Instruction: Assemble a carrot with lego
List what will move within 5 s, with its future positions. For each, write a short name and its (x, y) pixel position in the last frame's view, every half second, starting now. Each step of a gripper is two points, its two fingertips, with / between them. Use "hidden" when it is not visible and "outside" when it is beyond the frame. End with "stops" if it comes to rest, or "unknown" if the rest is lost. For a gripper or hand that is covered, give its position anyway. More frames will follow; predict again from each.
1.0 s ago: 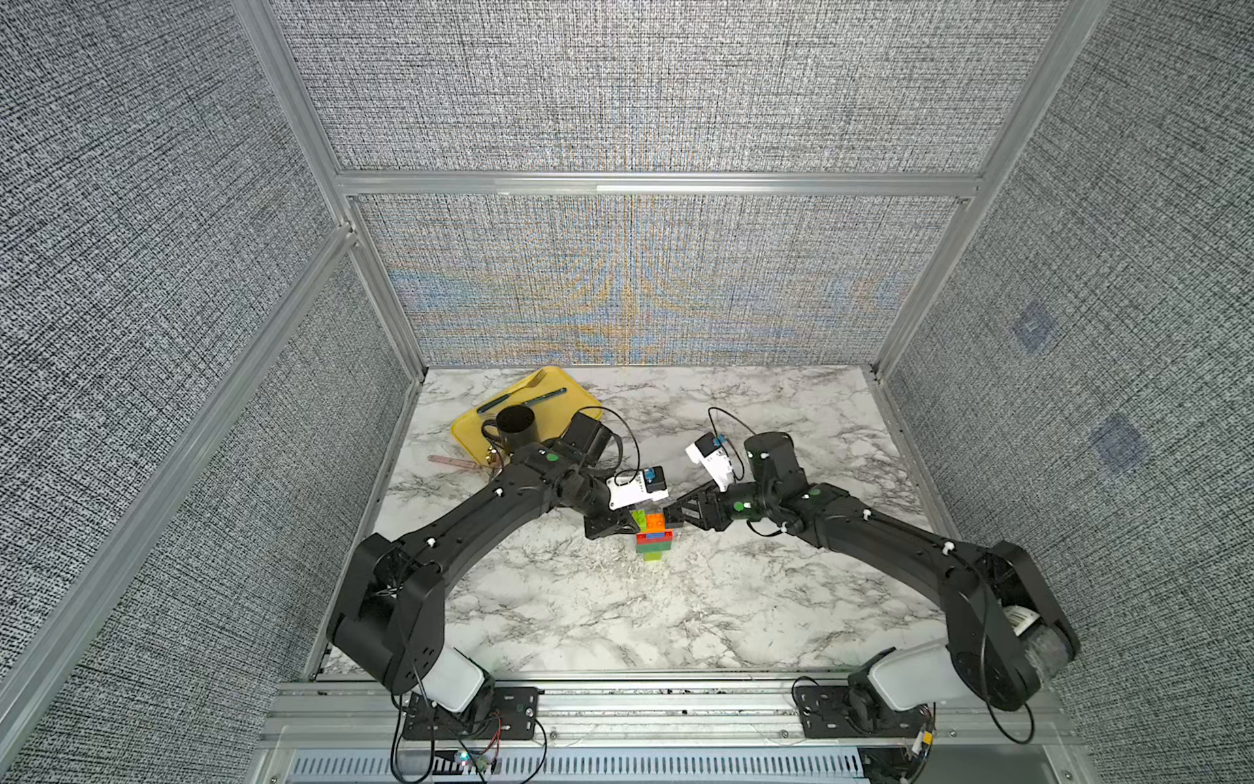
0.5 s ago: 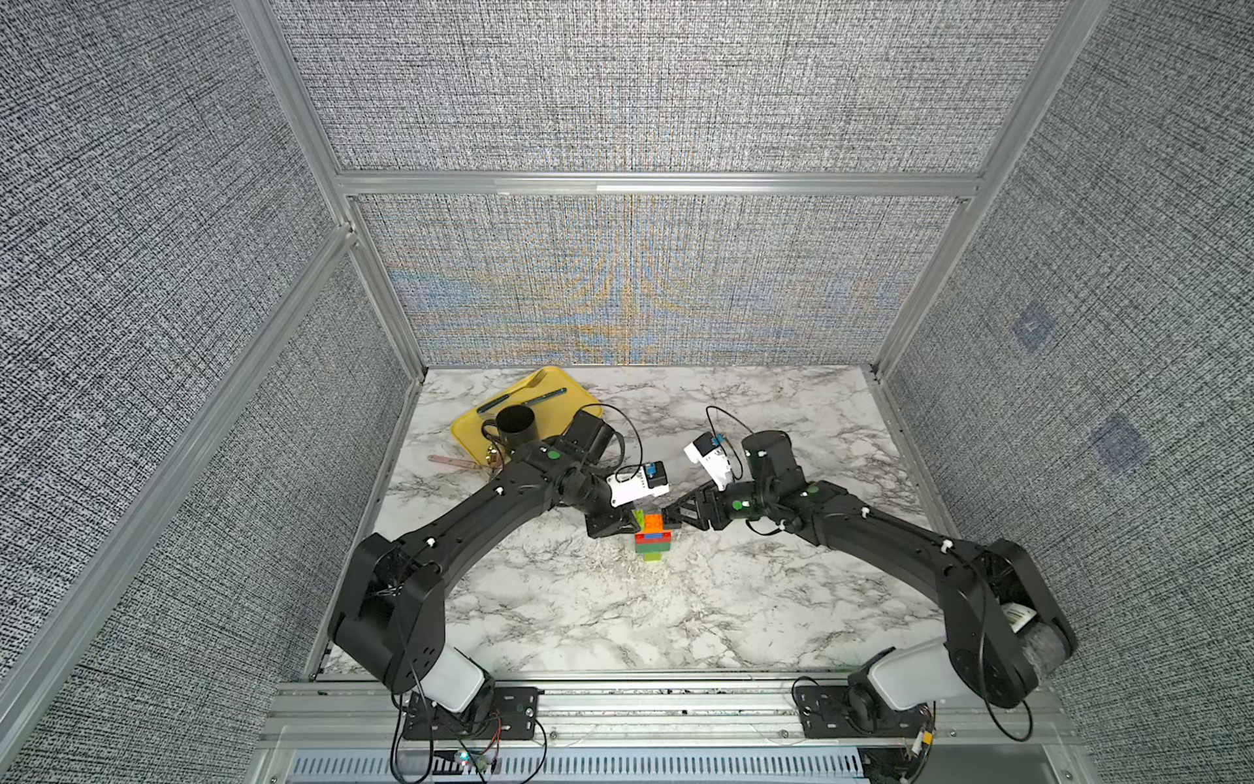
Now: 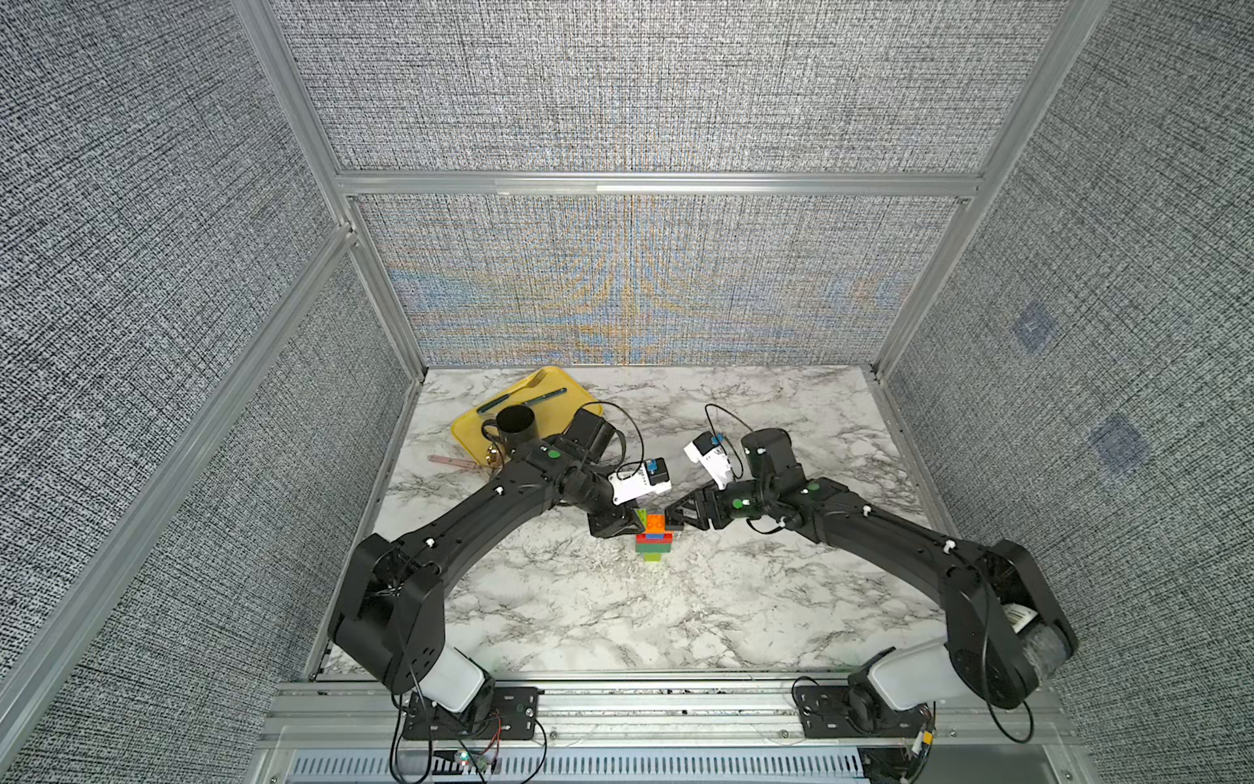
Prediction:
multicoloured lego carrot: (654, 535) (654, 535) (654, 535) (654, 535) (654, 535) (662, 534) (683, 533) (689, 539) (682, 540) (666, 535) (666, 535)
robot's left gripper: (637, 508)/(642, 531) (639, 501)/(646, 527) (625, 506)/(639, 556) (649, 506)/(656, 542) (652, 518)/(656, 539) (654, 519)/(660, 532) (672, 515)/(682, 516) (674, 527)/(683, 520) (663, 533)/(679, 519) (612, 507)/(640, 503) (493, 475)/(545, 480)
robot's right gripper: (667, 511)/(680, 504) (675, 491)/(691, 480) (687, 499)/(704, 487) (690, 503)/(706, 490) (689, 503)/(706, 491) (695, 499)/(711, 487) (701, 499)/(718, 488) (703, 507)/(719, 497) (703, 511)/(720, 500) (717, 486)/(739, 478) (787, 466)/(830, 469)

